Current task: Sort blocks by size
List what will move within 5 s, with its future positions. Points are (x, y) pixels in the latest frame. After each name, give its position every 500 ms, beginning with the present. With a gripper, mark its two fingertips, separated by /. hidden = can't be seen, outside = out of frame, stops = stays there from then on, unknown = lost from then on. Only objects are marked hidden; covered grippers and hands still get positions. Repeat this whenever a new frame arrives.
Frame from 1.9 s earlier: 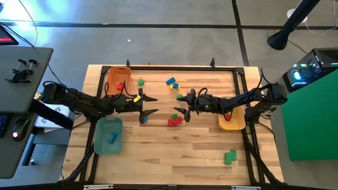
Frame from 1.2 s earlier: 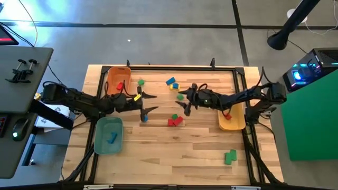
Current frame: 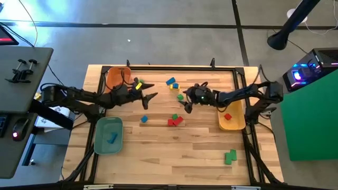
robot's right gripper: (179, 102)/(183, 93) (177, 99)/(184, 93) (177, 99)/(183, 94) (183, 100)/(186, 97) (218, 111)/(222, 109) (225, 110)/(229, 109) (224, 108)/(229, 107) (223, 108)/(228, 106) (222, 108)/(229, 105) (210, 100)/(216, 96) (188, 109)/(190, 102)

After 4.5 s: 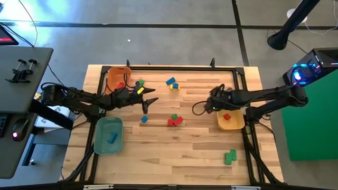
long red block: (178, 121) (178, 121) (178, 121) (178, 121) (178, 121) (178, 121) (178, 121) (178, 121) (178, 120) (181, 122) (175, 112)
robot's left gripper: (156, 90)/(158, 98) (156, 90)/(159, 98) (157, 91)/(159, 100) (157, 97)/(159, 105) (158, 96)/(160, 104) (158, 96)/(160, 104) (158, 96)/(160, 105) (159, 97)/(161, 105) (159, 97)/(161, 105) (159, 97)/(161, 105) (161, 104)/(161, 113)
robot's right gripper: (210, 100)/(216, 96) (188, 109)/(190, 102) (188, 109)/(190, 101) (188, 109)/(190, 101) (188, 109)/(190, 102) (188, 109)/(190, 102) (188, 122)/(187, 114) (181, 127)/(179, 119) (180, 123)/(178, 116) (181, 122)/(181, 120) (173, 108)/(174, 105)

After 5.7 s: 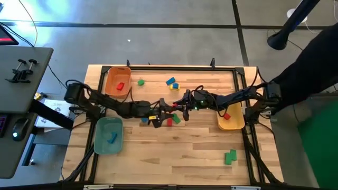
long red block: (173, 107) (173, 108) (173, 108) (169, 109) (163, 112) hidden hidden hidden hidden (110, 132) (110, 132)
robot's left gripper: (176, 110)/(174, 116) (176, 108)/(174, 113) (175, 111)/(174, 113) (174, 111)/(173, 114) (169, 111)/(169, 114) (131, 114)/(132, 118) (108, 131)/(110, 134) (104, 128)/(106, 135) (127, 118)/(130, 126) (139, 102)/(143, 109) (151, 96)/(157, 104)
robot's right gripper: (173, 107)/(173, 104) (173, 107)/(173, 105) (173, 108)/(173, 105) (174, 109)/(175, 104) (179, 95)/(183, 88) (178, 99)/(180, 92) (177, 99)/(180, 92) (177, 99)/(180, 92) (177, 99)/(180, 92) (179, 105)/(181, 98) (178, 105)/(180, 98)

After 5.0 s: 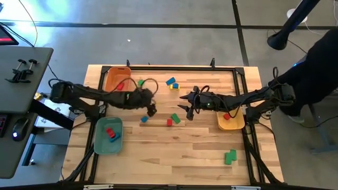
long green block: (175, 118) (175, 118) (176, 118) (176, 118) (170, 111) (147, 91) (120, 79) hidden hidden hidden hidden
robot's left gripper: (151, 96)/(157, 104) (177, 111)/(173, 119) (177, 113)/(173, 120) (176, 115)/(174, 118) (171, 109)/(170, 112) (143, 85)/(143, 88) (116, 79)/(118, 81) (117, 84)/(120, 86) (117, 82)/(122, 86) (118, 75)/(124, 79) (138, 74)/(143, 80)
robot's right gripper: (178, 105)/(180, 98) (178, 105)/(180, 98) (177, 105)/(180, 99) (179, 111)/(181, 104) (186, 108)/(189, 101) stops

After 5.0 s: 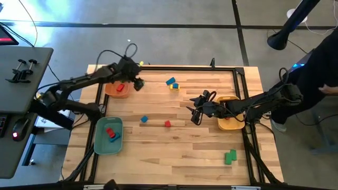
small green block: (141, 82) hidden hidden hidden (155, 90) (163, 103) (170, 114) (170, 114) (170, 114) (180, 113) hidden
robot's left gripper: (138, 74)/(143, 80) (140, 77)/(145, 82) (138, 79)/(143, 83) (140, 84)/(143, 87) (152, 90)/(153, 93) (168, 107)/(168, 109) (170, 115)/(169, 118) (170, 115)/(169, 118) (170, 114)/(169, 118) (169, 106)/(169, 111) (166, 97)/(167, 102)
robot's right gripper: (186, 107)/(190, 100) (186, 106)/(189, 100) (186, 107)/(189, 100) (186, 107)/(189, 100) (186, 107)/(189, 100) (177, 115)/(177, 108) (173, 119)/(171, 112) (171, 120)/(168, 114) (170, 117)/(169, 114) (179, 115)/(179, 112) (215, 106)/(217, 104)

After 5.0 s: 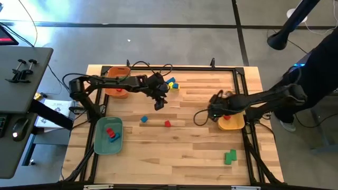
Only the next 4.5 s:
robot's left gripper: (166, 97)/(167, 102) (160, 90)/(162, 96) (161, 93)/(163, 98) (162, 92)/(164, 97) (163, 93)/(165, 99) (168, 94)/(170, 100) (170, 97)/(172, 102) (172, 102)/(173, 107) (168, 88)/(171, 93) (165, 79)/(167, 83)
robot's right gripper: (215, 106)/(217, 104) (223, 109)/(226, 108) (224, 110)/(229, 108) (218, 98)/(224, 95) (199, 97)/(204, 93) (198, 101)/(202, 96) (198, 101)/(202, 96) (192, 111)/(195, 105) stops

